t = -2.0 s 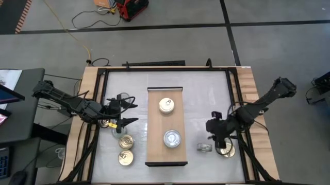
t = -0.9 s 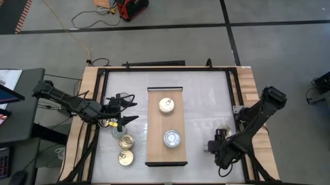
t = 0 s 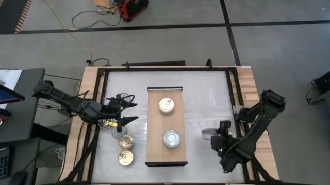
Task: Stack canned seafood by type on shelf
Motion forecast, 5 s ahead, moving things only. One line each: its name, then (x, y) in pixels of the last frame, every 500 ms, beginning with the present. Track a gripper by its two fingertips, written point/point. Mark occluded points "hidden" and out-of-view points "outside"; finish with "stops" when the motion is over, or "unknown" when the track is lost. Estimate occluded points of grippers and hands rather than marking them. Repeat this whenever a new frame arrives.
silver seafood can: (210, 134) (194, 134) (177, 142) (174, 141) (172, 138) stops
robot's right gripper: (215, 134)/(215, 128) (198, 131)/(198, 126) (182, 137)/(181, 134) (178, 137)/(177, 134) (177, 133)/(175, 129) (178, 134)/(176, 129) (178, 134)/(175, 130) (180, 135)/(176, 132) (179, 136)/(175, 133) (180, 137)/(176, 135) (181, 140)/(177, 137)

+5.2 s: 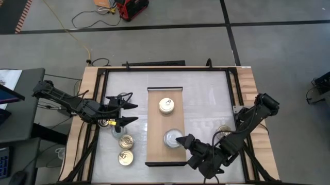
robot's left gripper: (138, 107)/(138, 118) (138, 106)/(138, 117) (138, 107)/(138, 118) (137, 112)/(137, 123) (135, 113)/(136, 124) (121, 97)/(127, 105) (119, 90)/(125, 95) (121, 87)/(126, 91) (122, 89)/(124, 93) (119, 93)/(121, 96) (121, 93)/(121, 93)
robot's right gripper: (181, 142)/(177, 138) (179, 146)/(175, 141) (180, 147)/(175, 141) (201, 136)/(202, 125) (207, 125)/(210, 115) (203, 113)/(206, 104) (193, 111)/(195, 101) (191, 109)/(192, 99) (189, 115)/(190, 105) stops

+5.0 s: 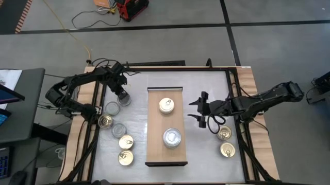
silver seafood can: (124, 100) (124, 97) (124, 94) (124, 94) (124, 94) (128, 95) (127, 93) (125, 91) (130, 92) stops
robot's left gripper: (121, 93)/(121, 93) (118, 90)/(118, 90) (119, 86)/(119, 86) (117, 89)/(120, 90) (117, 91)/(119, 92) (123, 92)/(123, 92) (120, 90)/(120, 90) (121, 91)/(121, 91) (121, 91)/(121, 91) (123, 89)/(123, 89) (123, 87)/(127, 88)
robot's right gripper: (188, 115)/(189, 105) (188, 116)/(189, 106) (187, 116)/(188, 105) (187, 117)/(188, 107) (187, 118)/(188, 107) (187, 119)/(188, 109) (187, 120)/(188, 109) stops

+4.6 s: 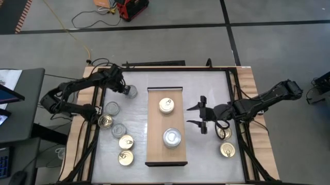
silver seafood can: (130, 92) (131, 91) (130, 91) (130, 91) (128, 90) (127, 90) hidden hidden hidden hidden (121, 88)
robot's left gripper: (122, 89)/(124, 89) (124, 88)/(126, 89) (125, 89)/(125, 89) (122, 91)/(122, 91) (119, 92)/(119, 92) (120, 88)/(120, 88) (124, 85)/(126, 87) (129, 82)/(129, 90) (129, 85)/(126, 92) (126, 87)/(125, 91) (123, 87)/(121, 91)

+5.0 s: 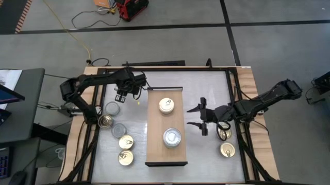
silver seafood can: (121, 88) hidden (137, 87) (153, 102) (158, 105) (162, 105) (165, 102) (167, 101) (168, 100) (169, 101) (172, 109)
robot's left gripper: (123, 87)/(121, 91) (119, 75)/(120, 80) (136, 83)/(137, 88) (152, 96)/(152, 100) (158, 98)/(158, 101) (160, 102)/(160, 105) (164, 95)/(164, 99) (166, 95)/(166, 99) (167, 94)/(167, 99) (169, 94)/(169, 99) (168, 89)/(169, 100)
robot's right gripper: (187, 123)/(187, 112) (187, 123)/(187, 112) (191, 123)/(191, 112) (191, 122)/(190, 111) (176, 117)/(178, 115) (179, 106)/(185, 95) (178, 107)/(178, 97) (176, 108)/(176, 94) (174, 102)/(174, 92) (174, 101)/(174, 95) (174, 105)/(173, 99)

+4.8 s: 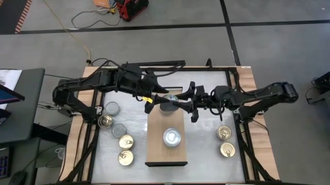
silver seafood can: (169, 103) (177, 118) (181, 127) (180, 129) (174, 133) (172, 135) (173, 136) (174, 134) (173, 131) stops
robot's left gripper: (169, 93)/(169, 100) (162, 95)/(161, 107) (159, 108)/(159, 120) (153, 114)/(153, 125) (149, 122)/(149, 134) (149, 124)/(148, 136) (148, 123)/(148, 135) (148, 123)/(148, 135) (149, 127)/(148, 139) (160, 132)/(158, 143) (167, 138)/(162, 148)
robot's right gripper: (173, 103)/(173, 97) (179, 114)/(178, 110) (184, 125)/(182, 121) (180, 123)/(179, 121) (174, 129)/(174, 127) (173, 129)/(173, 127) (173, 131)/(174, 129) (172, 129)/(174, 126) stops

